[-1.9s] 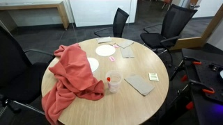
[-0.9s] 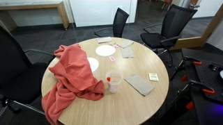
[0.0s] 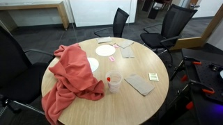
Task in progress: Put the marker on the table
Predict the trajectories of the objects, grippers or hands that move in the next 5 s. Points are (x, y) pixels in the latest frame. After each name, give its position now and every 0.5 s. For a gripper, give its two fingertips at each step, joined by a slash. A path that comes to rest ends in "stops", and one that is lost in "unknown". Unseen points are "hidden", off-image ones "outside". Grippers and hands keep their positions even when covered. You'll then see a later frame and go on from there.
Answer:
gripper: (143, 11)/(149, 17) (137, 22)/(145, 31) (137, 24)/(145, 33) (136, 35)/(146, 44) (129, 46)/(138, 57) (123, 59)/(131, 71) (119, 66)/(124, 74) (116, 68)/(119, 73) (115, 69)/(118, 75) (114, 72)/(116, 77) (111, 75)/(114, 79)

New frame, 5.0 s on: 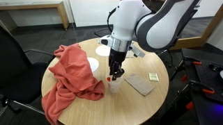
red marker: (110, 85) (110, 85) (110, 84) (108, 84) (108, 76) (108, 67) (110, 57) (119, 45) (126, 46) (128, 56) (129, 60)
gripper: (111, 75)/(114, 79) (109, 76)/(111, 81) (108, 77)/(110, 81) (107, 78)/(108, 81) (106, 76)/(107, 78) (107, 66)/(108, 68) (110, 49)/(110, 51) (120, 31)/(120, 33) (126, 40)/(125, 42) (128, 51)/(127, 52) (130, 57)/(129, 58)

